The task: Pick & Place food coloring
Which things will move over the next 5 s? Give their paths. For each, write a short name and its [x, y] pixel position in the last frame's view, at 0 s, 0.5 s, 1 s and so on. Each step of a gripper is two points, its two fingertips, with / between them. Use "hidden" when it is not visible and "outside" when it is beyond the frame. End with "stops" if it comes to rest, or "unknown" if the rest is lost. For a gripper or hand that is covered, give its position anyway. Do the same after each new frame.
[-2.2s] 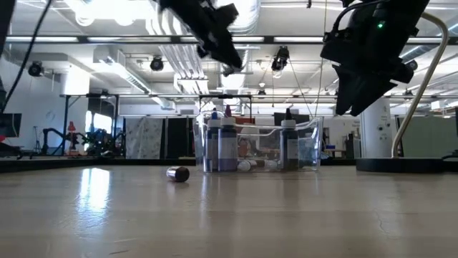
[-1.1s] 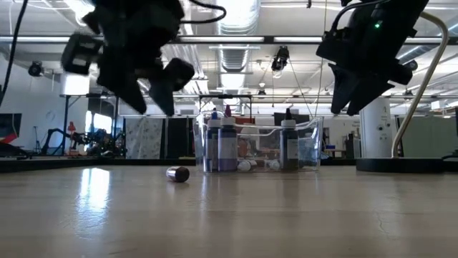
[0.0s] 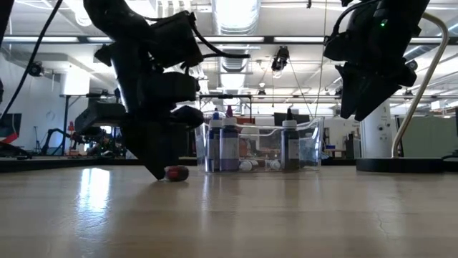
small red food coloring bottle: [176, 173] [222, 78] [255, 151] [258, 164] stops
robot's left gripper: [171, 181]/[164, 182] [214, 77]/[214, 77] [238, 68]/[245, 66] [193, 23]/[197, 14] outside outside [121, 57]/[110, 38] [99, 114]/[88, 101] [119, 74]/[114, 61] stops
robot's right gripper: [344, 119]/[356, 120] [345, 119]/[357, 121] [343, 118]/[356, 120] [318, 69]/[329, 79] [356, 19]/[352, 40] [371, 11]/[359, 36] [377, 72]/[367, 91] [379, 62]/[368, 83] [367, 50]/[359, 70] stops

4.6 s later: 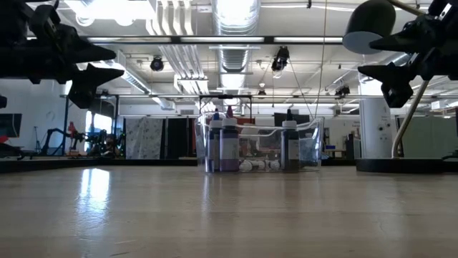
robot's right gripper: [367, 50]/[358, 70] [367, 50]/[358, 70] [367, 50]/[358, 70] [366, 54]/[358, 73] [366, 53]/[358, 73] [366, 53]/[358, 73] [366, 53]/[358, 73] [366, 53]/[358, 73] [366, 53]/[358, 73] [368, 60]/[357, 67] [368, 59]/[357, 67]

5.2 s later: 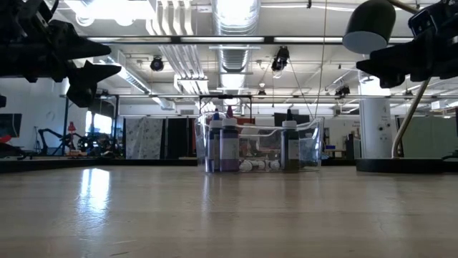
robot's left gripper: [117, 74]/[111, 60] [117, 74]/[111, 60] [116, 75]/[110, 61] [116, 77]/[110, 63] [117, 74]/[110, 64] [117, 76]/[109, 70] stops

